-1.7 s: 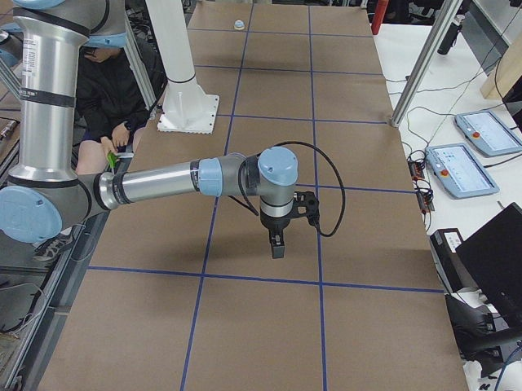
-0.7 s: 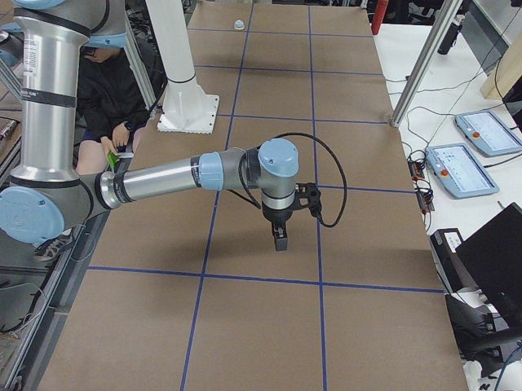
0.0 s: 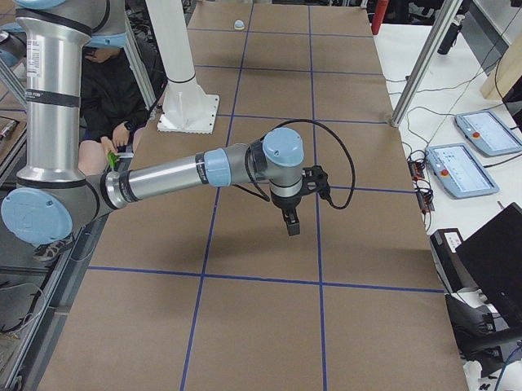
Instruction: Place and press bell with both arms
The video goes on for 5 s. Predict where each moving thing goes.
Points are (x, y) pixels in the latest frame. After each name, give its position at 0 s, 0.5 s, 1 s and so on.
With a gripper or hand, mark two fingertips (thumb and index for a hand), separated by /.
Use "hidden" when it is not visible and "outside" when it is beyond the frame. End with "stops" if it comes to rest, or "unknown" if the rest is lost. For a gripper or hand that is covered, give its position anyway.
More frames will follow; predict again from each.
left gripper: outside outside outside (262, 16)/(264, 15) (252, 22)/(255, 20) (242, 28)/(245, 25) (238, 30)/(241, 27) stops
right gripper: (294, 235)/(294, 232) (297, 220)/(297, 217) (299, 205)/(300, 203) (302, 191)/(303, 189) stops

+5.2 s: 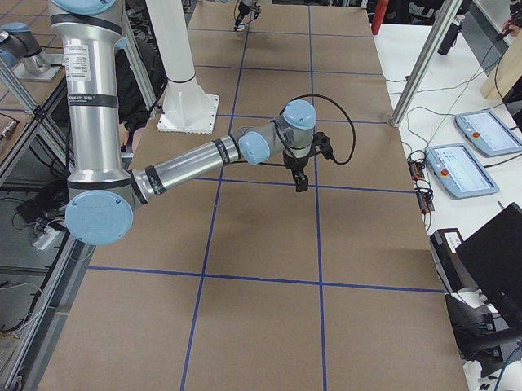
small blue and white bell: (239, 25) (244, 27) (250, 28) (265, 37) (280, 55) (295, 74) (303, 86) hidden hidden hidden hidden
left gripper: (235, 30)/(239, 27) (240, 31)/(244, 28) (245, 32)/(249, 29) (261, 41)/(265, 38) (277, 59)/(281, 55) (293, 79)/(296, 74) (300, 96)/(303, 91) (295, 109)/(299, 105) (293, 116)/(297, 112) (296, 111)/(300, 106) (298, 105)/(302, 100)
right gripper: (302, 191)/(303, 189) (302, 191)/(303, 189) (303, 191)/(303, 188) (303, 191)/(303, 188) (303, 190)/(304, 187) (304, 188)/(305, 186) (305, 187)/(306, 185) (305, 187)/(306, 185) (305, 187)/(306, 184) (306, 184)/(307, 182) (307, 182)/(307, 179)

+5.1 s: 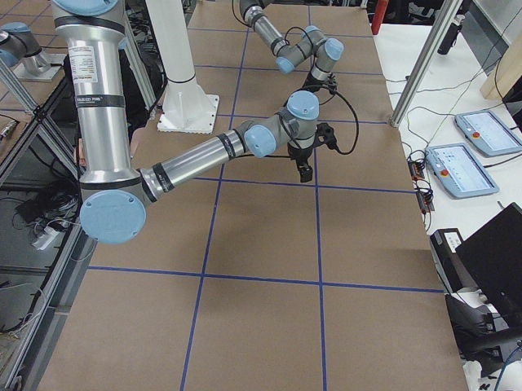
left gripper: (299, 104)/(303, 99) (306, 73)/(309, 69) (313, 41)/(315, 38) outside outside outside outside outside outside outside outside
right gripper: (307, 182)/(308, 179) (306, 158)/(308, 156) (305, 135)/(308, 133) (303, 123)/(305, 121) (301, 112)/(303, 111) (299, 102)/(300, 101) (297, 106)/(298, 105) (295, 110)/(297, 109) (296, 108)/(298, 108) (297, 107)/(298, 106) (304, 113)/(306, 112)
hand on the left: outside outside (112, 157)/(111, 165) (112, 151)/(114, 158) (113, 144)/(118, 150) (114, 137)/(121, 142) stops

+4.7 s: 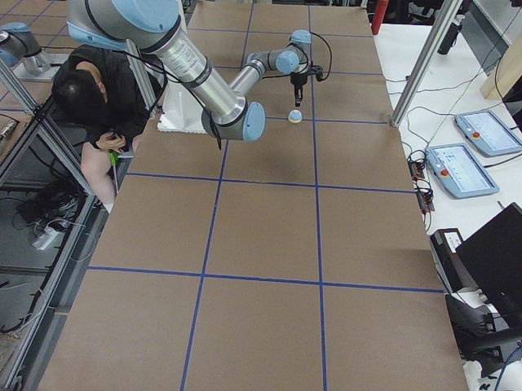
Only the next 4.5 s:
right gripper: (297, 107)/(299, 106) (307, 116)/(309, 114) (318, 124)/(319, 123) (333, 165)/(335, 162) (326, 220)/(327, 218) (302, 272)/(302, 269) (295, 274)/(295, 272) (290, 276)/(290, 274) stops

